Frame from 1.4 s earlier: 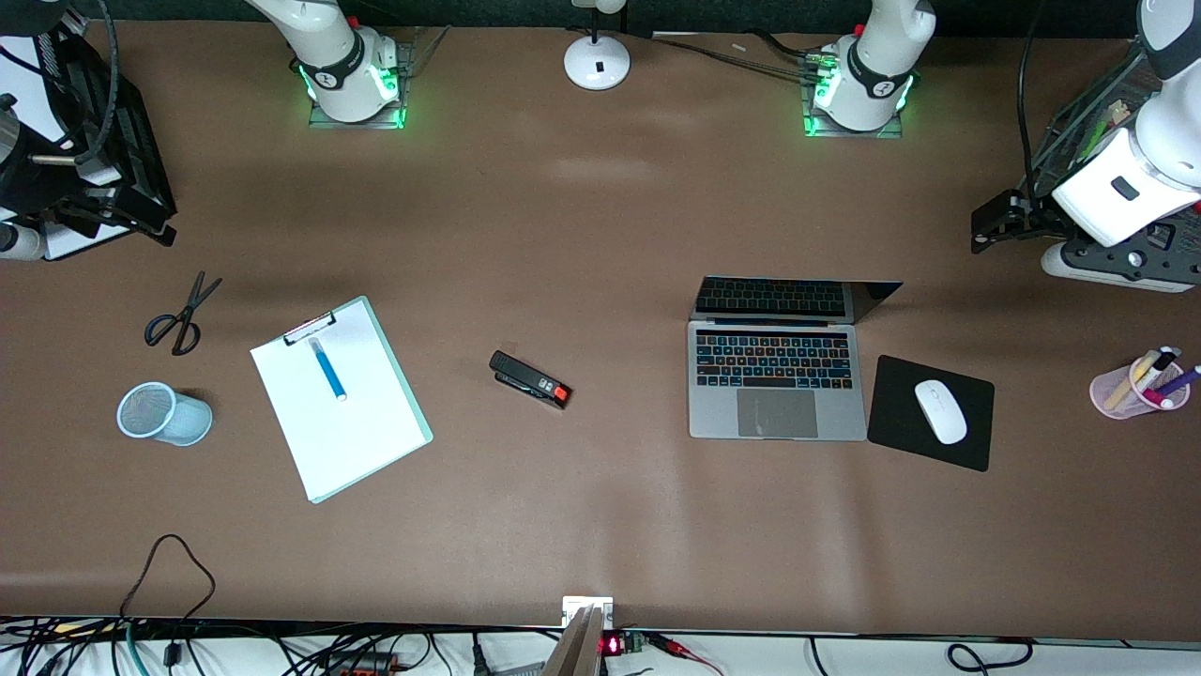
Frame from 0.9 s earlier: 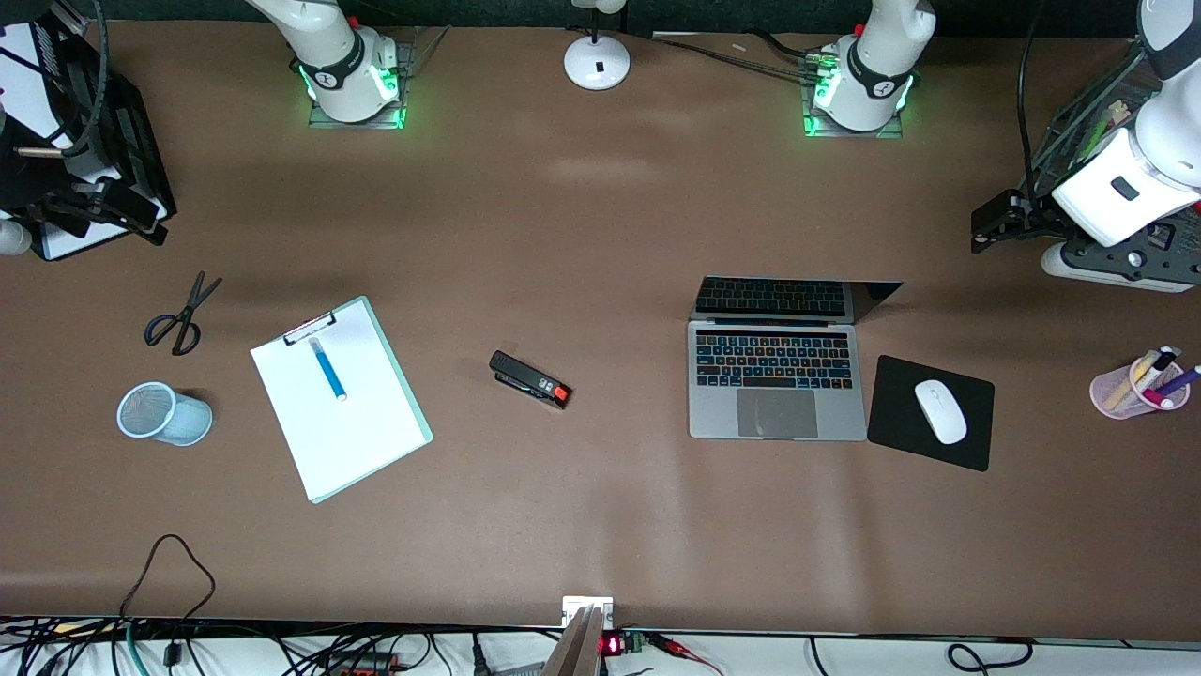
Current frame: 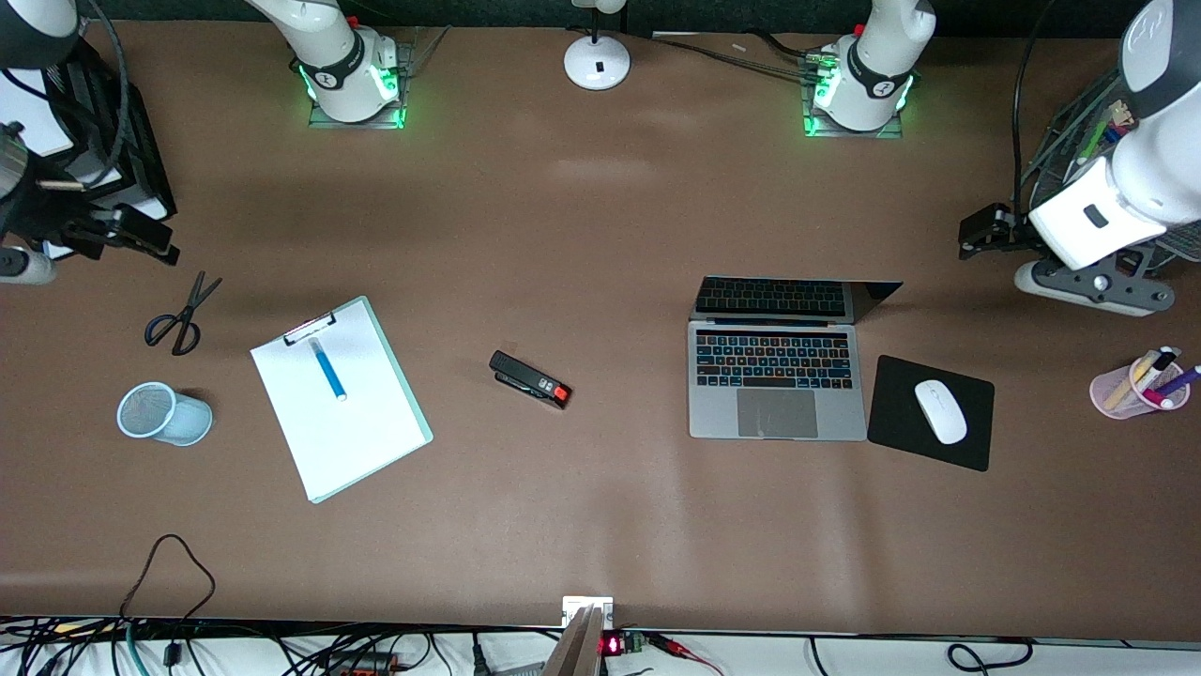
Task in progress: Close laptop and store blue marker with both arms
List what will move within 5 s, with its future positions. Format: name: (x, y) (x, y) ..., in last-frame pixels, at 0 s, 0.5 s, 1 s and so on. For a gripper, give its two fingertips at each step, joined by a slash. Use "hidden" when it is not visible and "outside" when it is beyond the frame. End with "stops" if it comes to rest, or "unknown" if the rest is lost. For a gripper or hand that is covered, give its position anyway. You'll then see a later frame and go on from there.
blue marker: (328, 368) (328, 368) (328, 368) (328, 368) (328, 368) (328, 368) (328, 368) (328, 368) (328, 368) hidden (276, 391)
robot's left gripper: (963, 252)/(1034, 267) (977, 260)/(1001, 266) (907, 223)/(908, 223) (836, 197)/(837, 197) (808, 245)/(809, 245) (801, 307)/(802, 307) (793, 346)/(793, 346) (779, 381)/(779, 381) (779, 398)/(779, 398) (773, 410)/(773, 410) (775, 412)/(775, 412)
robot's right gripper: (102, 253)/(172, 259) (137, 298)/(204, 299) (176, 341)/(238, 331) (221, 360)/(276, 343) (271, 374)/(319, 351) (298, 388)/(326, 367) (313, 387)/(335, 369) (318, 393)/(337, 378) (327, 401)/(345, 387) (329, 402)/(337, 397) (298, 415)/(306, 409)

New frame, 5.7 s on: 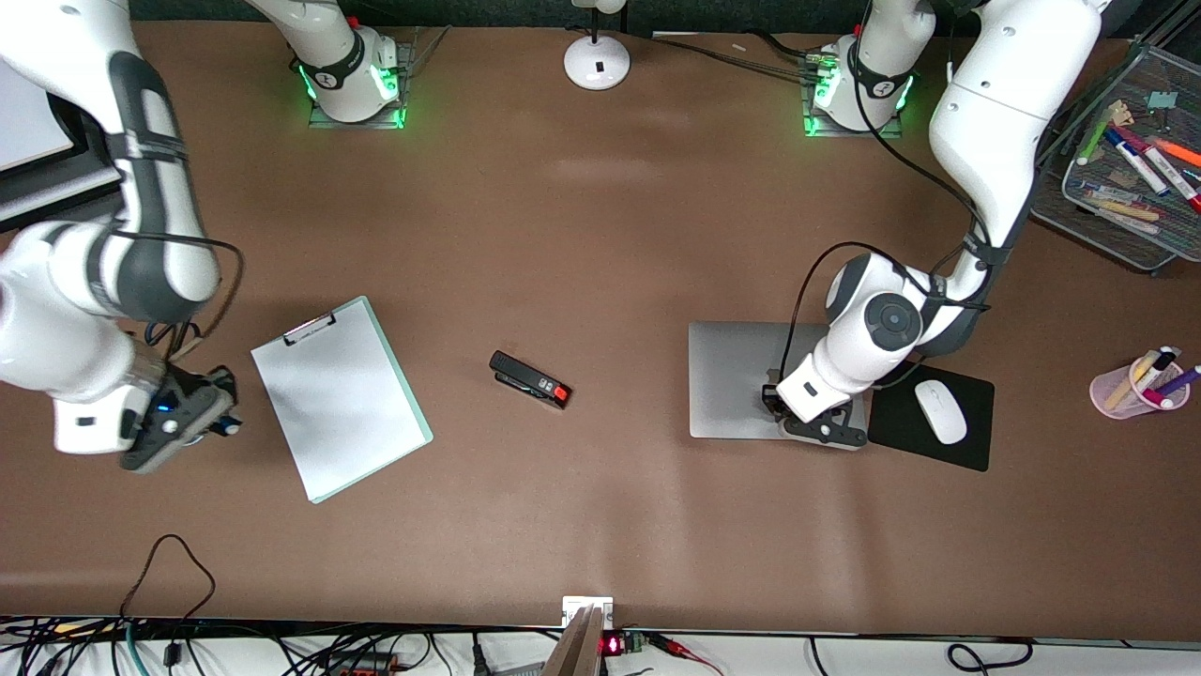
blue marker: (221, 421) (167, 415) (139, 408) (130, 405) (142, 408) (154, 412) (163, 415) stops
robot's left gripper: (776, 416)/(783, 417) (820, 390)/(821, 390) (836, 316)/(870, 321) (878, 276)/(955, 284) (892, 277)/(969, 285) (948, 281)/(1024, 291) (977, 271)/(1048, 283) (1023, 256)/(1097, 265) (1022, 261)/(1096, 272) (1016, 261)/(1091, 272) (1010, 260)/(1084, 272)
robot's right gripper: (223, 431)/(232, 423) (167, 428)/(176, 419) (135, 411)/(143, 400) (150, 407)/(156, 396) (152, 405)/(158, 395) (145, 416)/(164, 384) (125, 429)/(158, 376) (112, 399)/(160, 357) (144, 331)/(205, 311) (150, 279)/(219, 275) (112, 233)/(182, 240)

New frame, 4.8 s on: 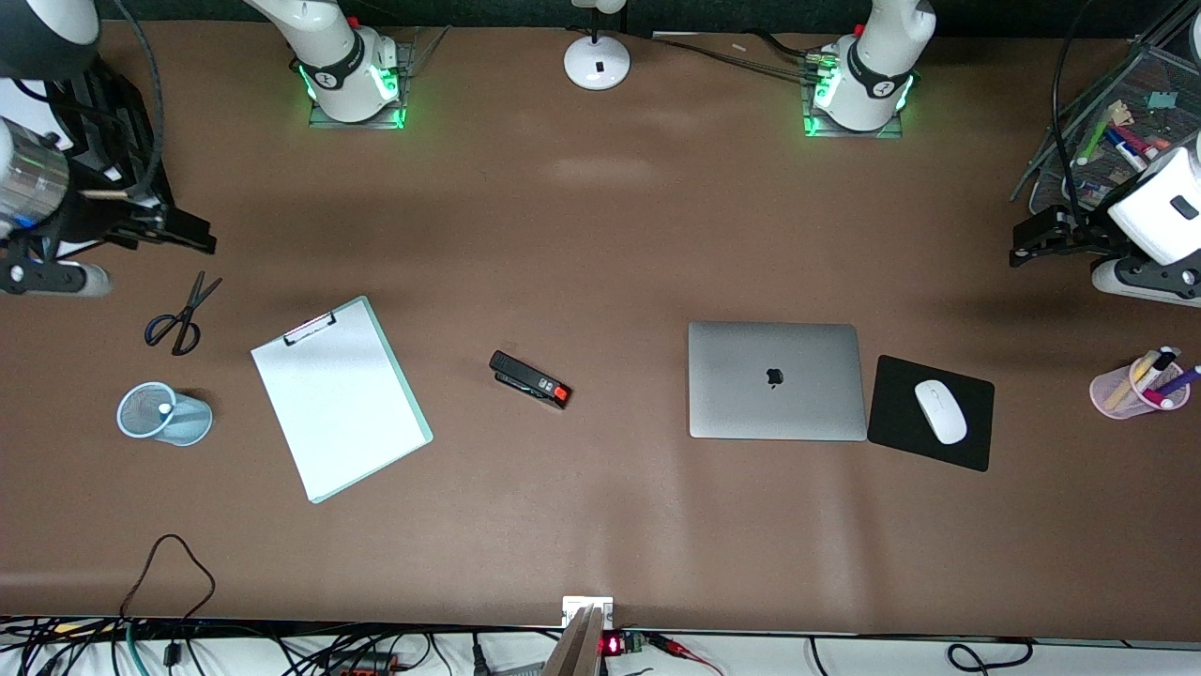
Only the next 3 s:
robot's right gripper: (139, 244)/(209, 248) (79, 229)/(148, 240) (95, 244)/(163, 252) (93, 229)/(164, 236) (75, 229)/(149, 235) stops

